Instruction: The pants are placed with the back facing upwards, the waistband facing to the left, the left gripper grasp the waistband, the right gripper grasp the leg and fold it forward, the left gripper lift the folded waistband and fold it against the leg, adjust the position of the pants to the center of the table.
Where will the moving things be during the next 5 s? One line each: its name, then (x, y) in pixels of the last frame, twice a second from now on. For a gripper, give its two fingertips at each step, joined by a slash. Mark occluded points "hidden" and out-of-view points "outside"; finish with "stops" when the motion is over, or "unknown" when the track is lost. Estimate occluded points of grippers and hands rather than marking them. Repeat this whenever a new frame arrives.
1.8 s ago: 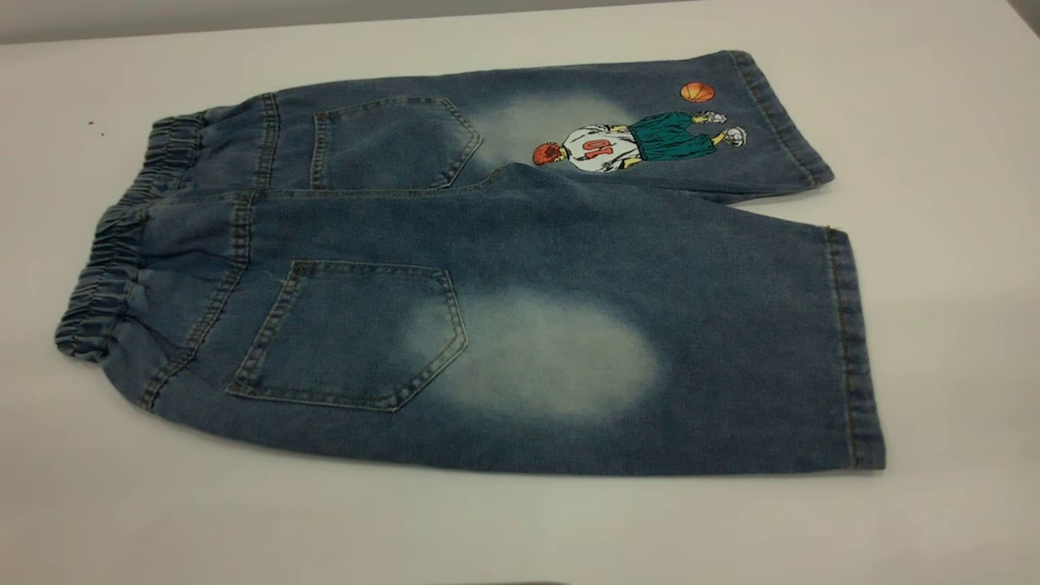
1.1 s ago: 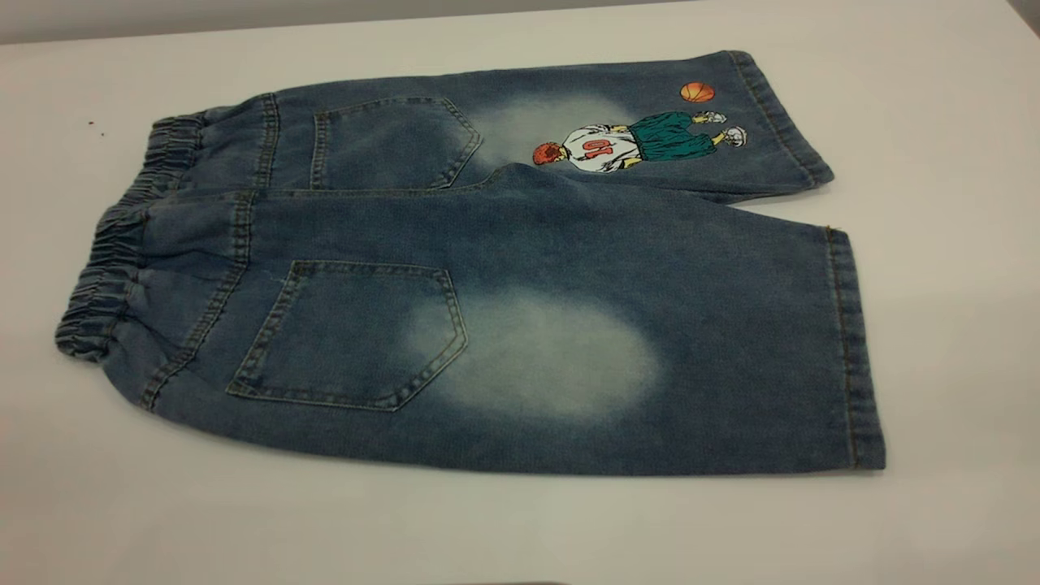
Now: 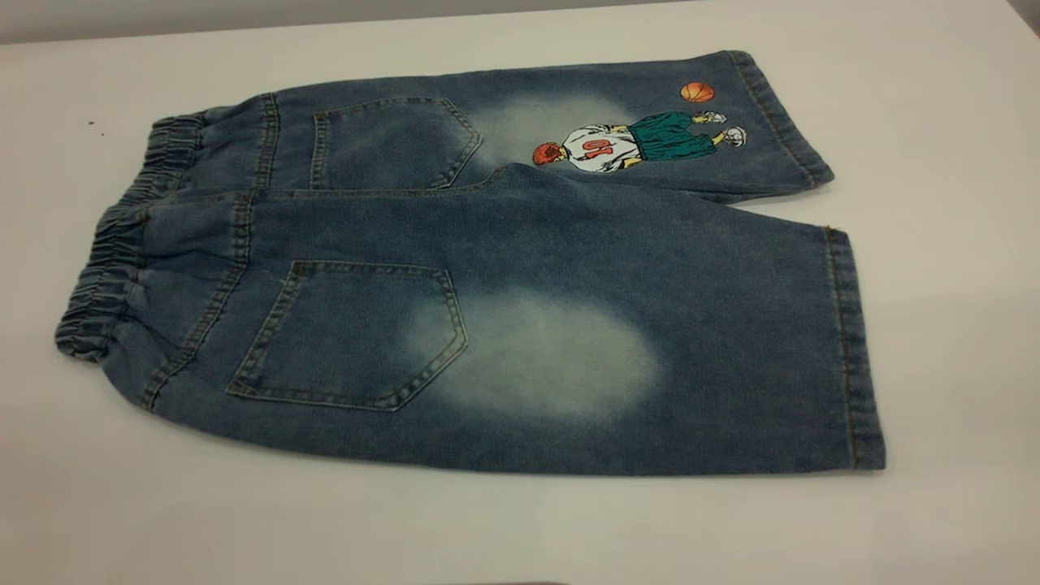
blue denim pants: (491, 267) (491, 267) (491, 267) (491, 267) (491, 267) (491, 267) (484, 272) (475, 276) stops
robot's left gripper: outside outside outside outside/(54, 212) (83, 302)/(151, 291) (111, 332)/(175, 325) (143, 326)/(155, 325) (135, 286)/(146, 285) (133, 230)/(145, 229) stops
robot's right gripper: outside outside outside outside outside outside outside outside outside (840, 389)/(906, 350) (778, 503)/(841, 456)

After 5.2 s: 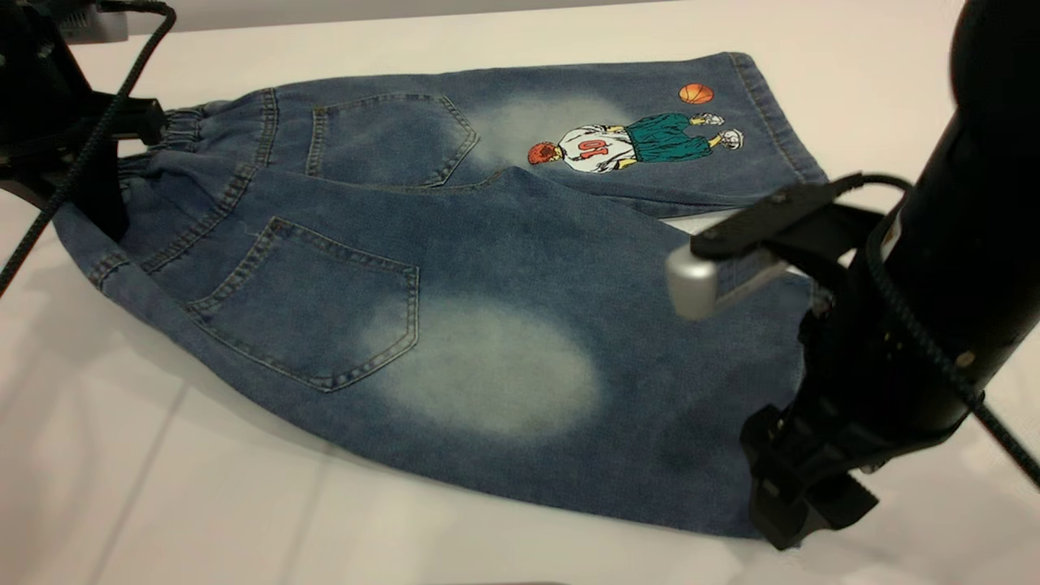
blue denim pants: (468, 276) (468, 276) (468, 269) (461, 197) (481, 132) (487, 130) (499, 122) (506, 112) (490, 116) stops
robot's left gripper: (132, 233)/(144, 232) (132, 234)/(144, 233) (131, 238)/(143, 237) (124, 168)/(136, 166) (123, 131)/(135, 129) (167, 69)/(178, 63) (237, 28)/(242, 18) (246, 41)/(249, 31) (236, 51)/(241, 37) outside outside
robot's right gripper: (776, 513)/(838, 467) (746, 519)/(803, 472) (757, 467)/(760, 465) (809, 163)/(812, 162) (869, 70)/(872, 70) (819, 24)/(823, 24) outside (813, 11)/(816, 11) outside outside outside

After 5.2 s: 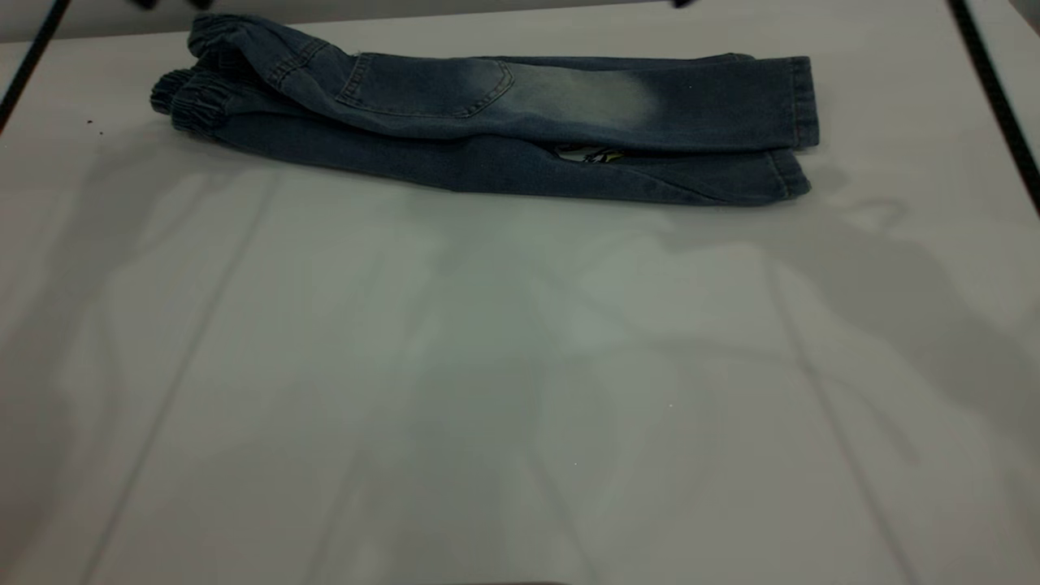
blue denim pants: (484, 119) (484, 119) (488, 119) (489, 119) (493, 114) (499, 108) (526, 106) (559, 111) (599, 112) (628, 112) (647, 114)
robot's left gripper: outside (119, 50)/(166, 42) (192, 105)/(233, 95) (220, 107)/(225, 105) (202, 26)/(204, 26) outside outside outside outside outside outside
robot's right gripper: outside outside (558, 15)/(615, 9) (541, 35)/(597, 29) (556, 123)/(607, 114) (541, 130)/(593, 122) (497, 179)/(550, 168) outside outside outside outside

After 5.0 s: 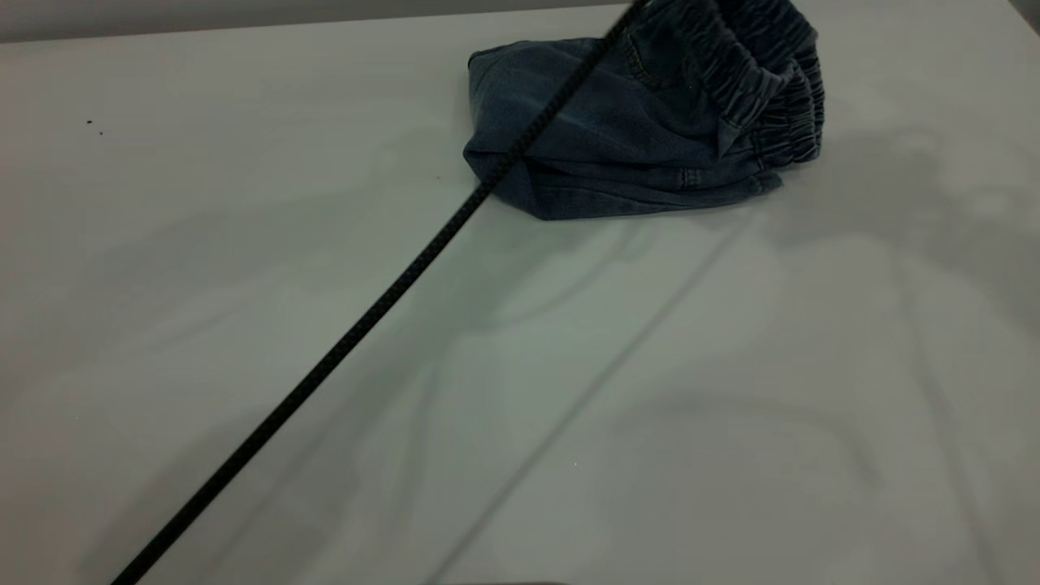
blue denim pants: (647, 114) (647, 114) (647, 114) (576, 179) (517, 208) stops
robot's left gripper: outside outside/(684, 18) (642, 112)/(687, 143) (573, 207)/(623, 234) (520, 176)/(573, 205) outside outside outside outside outside outside

